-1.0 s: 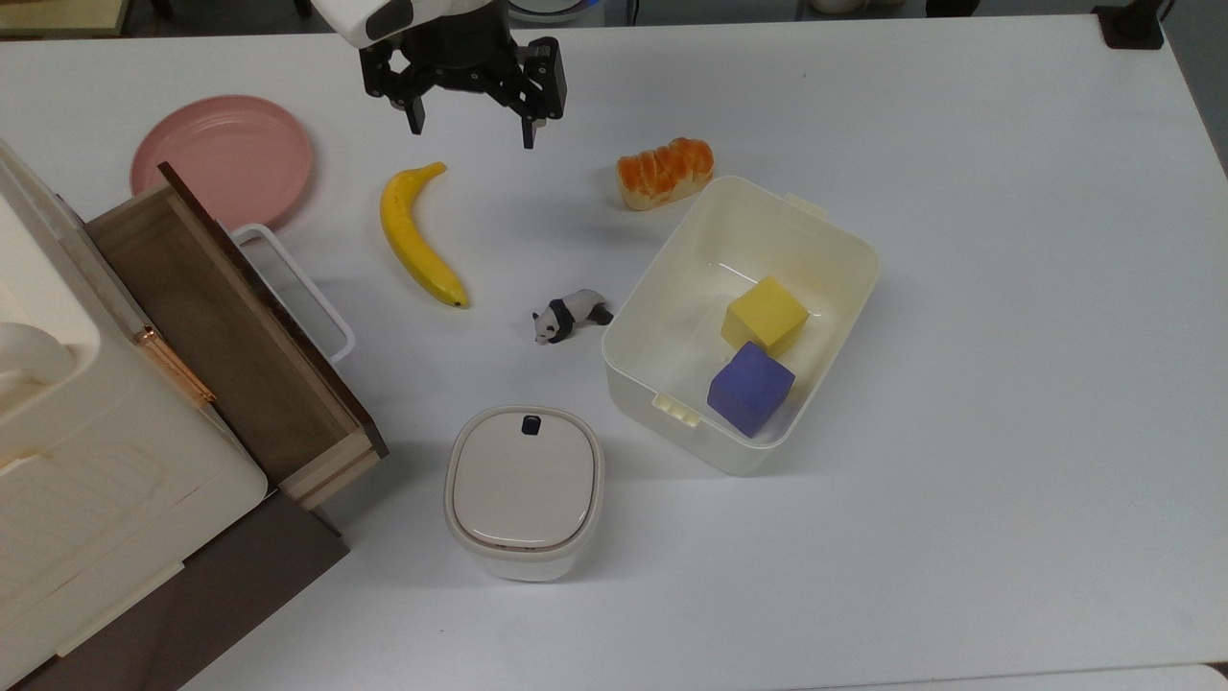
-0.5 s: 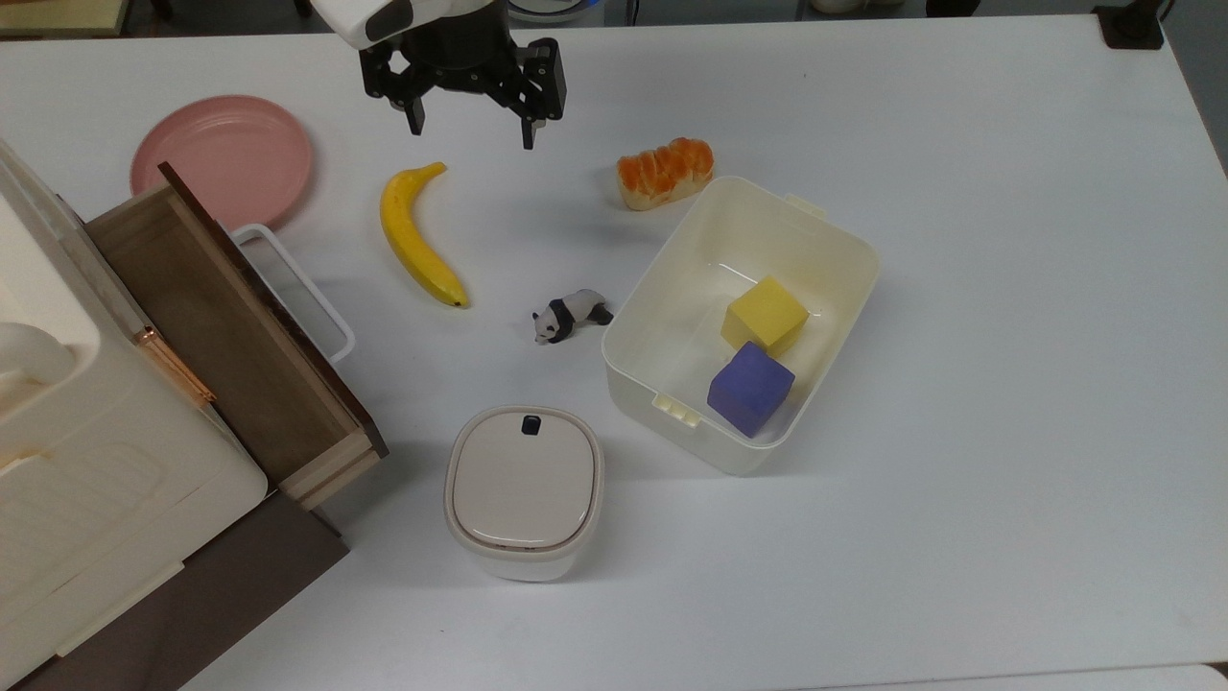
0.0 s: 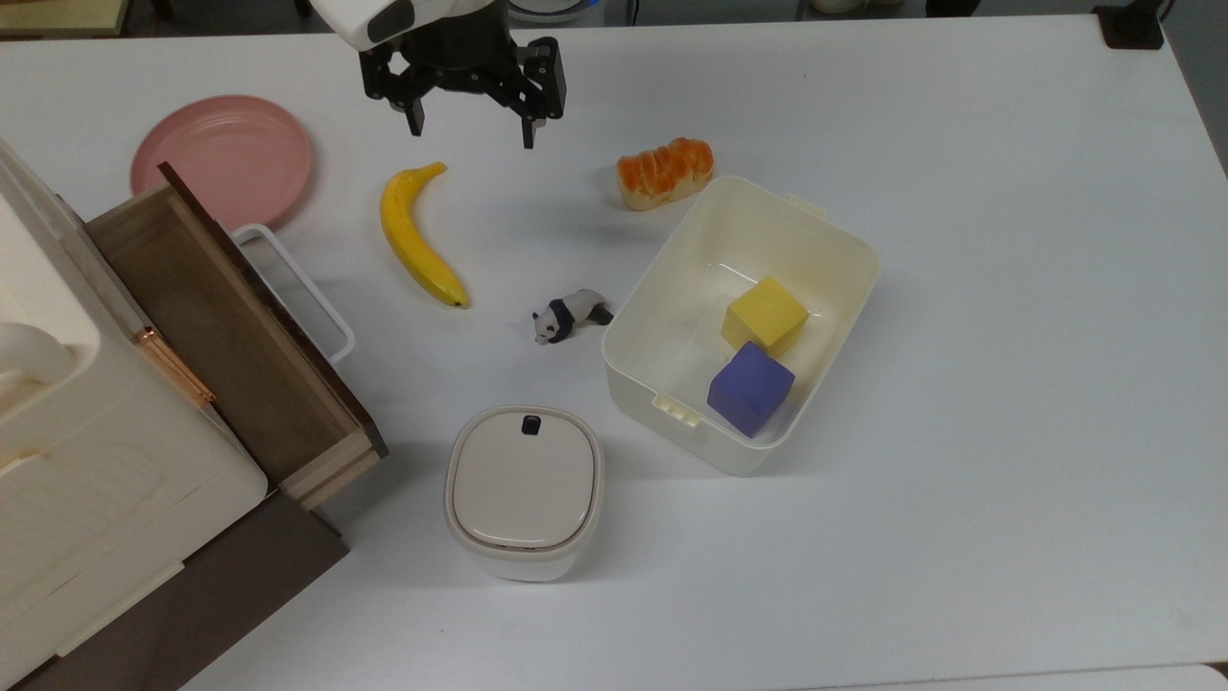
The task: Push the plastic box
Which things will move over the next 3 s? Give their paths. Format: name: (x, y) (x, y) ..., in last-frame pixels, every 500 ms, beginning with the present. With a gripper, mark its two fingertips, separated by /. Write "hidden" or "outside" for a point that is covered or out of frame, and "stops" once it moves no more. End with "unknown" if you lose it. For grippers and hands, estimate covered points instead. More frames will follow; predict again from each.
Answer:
translucent plastic box: (739, 322) (739, 322) (739, 322) (739, 322) (741, 324) (761, 338) (798, 351)
yellow cube: (766, 317) (766, 317) (766, 317) (766, 317) (767, 318) (786, 332) (819, 345)
blue cube: (750, 388) (750, 388) (750, 388) (750, 388) (752, 389) (769, 403) (802, 417)
gripper: (422, 126)/(523, 138) (438, 143)/(504, 139) (442, 169)/(509, 133) (530, 249)/(587, 189) (582, 286)/(630, 224) (630, 318)/(674, 258) (671, 318)/(716, 261)

